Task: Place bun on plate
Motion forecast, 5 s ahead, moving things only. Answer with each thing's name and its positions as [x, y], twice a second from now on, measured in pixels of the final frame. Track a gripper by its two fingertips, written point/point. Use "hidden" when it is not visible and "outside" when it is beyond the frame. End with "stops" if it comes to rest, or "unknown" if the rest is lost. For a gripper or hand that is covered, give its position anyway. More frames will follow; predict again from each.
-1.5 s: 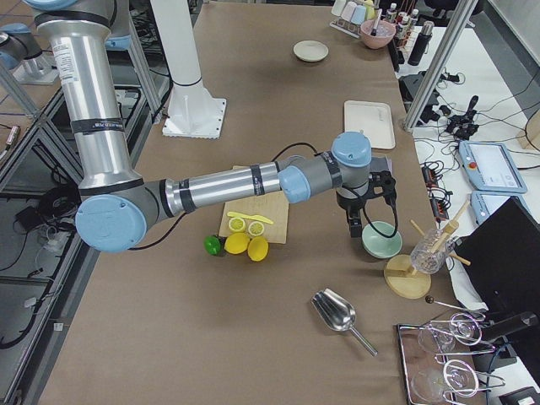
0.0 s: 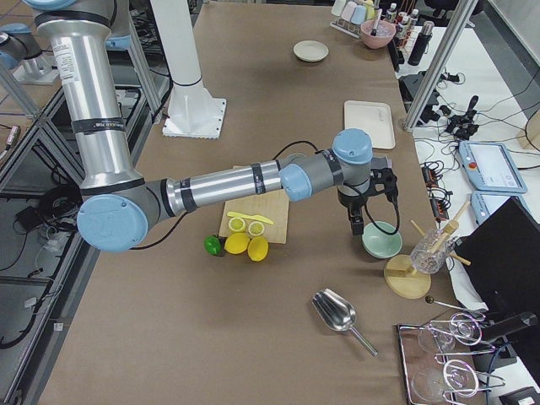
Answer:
round cream plate: [310, 51] [310, 51] [310, 51] [310, 51] [310, 51] [310, 51] [310, 51] [313, 51] [320, 52] [325, 56] [322, 69]
right gripper: [358, 235]/[357, 230] [358, 232]/[357, 227] [358, 228]/[357, 224] [358, 226]/[357, 221] [357, 224]/[356, 220] [357, 221]/[356, 217] [359, 217]/[358, 213] [359, 213]/[359, 209] stops
left gripper: outside outside outside [314, 29]/[314, 27] [312, 35]/[312, 33] [310, 40]/[310, 38] [309, 43]/[310, 41] [312, 44]/[313, 42] [321, 43]/[322, 42] [327, 45]/[328, 44] [324, 59]/[324, 57]

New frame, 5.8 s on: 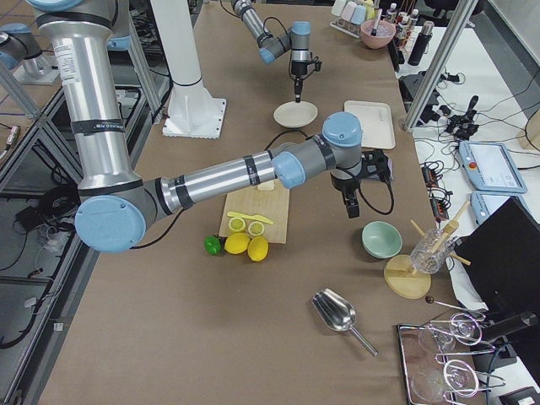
small pale bun: [266, 184] [266, 184] [266, 184] [266, 184] [266, 184] [266, 184] [266, 184] [266, 184] [272, 176] [279, 167] [286, 157]
right gripper: [354, 218]/[353, 213] [347, 211]/[346, 207] [340, 205]/[340, 200] [320, 195]/[320, 191] [297, 189]/[297, 185] [276, 185]/[276, 181] [266, 190]/[266, 184] [265, 191]/[266, 185] [271, 181]/[273, 176] [278, 170]/[281, 165] [285, 158]/[289, 154]
left gripper: [298, 103]/[298, 100] [315, 79]/[315, 76] [332, 55]/[332, 51] [333, 41]/[333, 38] [330, 35]/[330, 32] [327, 31]/[327, 29] [324, 30]/[325, 27] stops

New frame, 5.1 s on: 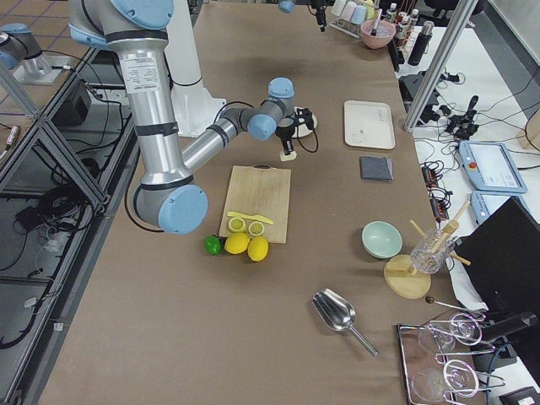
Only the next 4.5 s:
small pale bun: [288, 155] [289, 140] [291, 124] [292, 116] [290, 129] stops
right gripper: [287, 156]/[291, 152] [289, 141]/[293, 137] [291, 125]/[295, 121] [292, 115]/[298, 110] [297, 118]/[302, 113] [314, 121]/[318, 117] [342, 149]/[347, 145] [348, 176]/[351, 172] [353, 203]/[354, 198] [357, 229]/[357, 225]

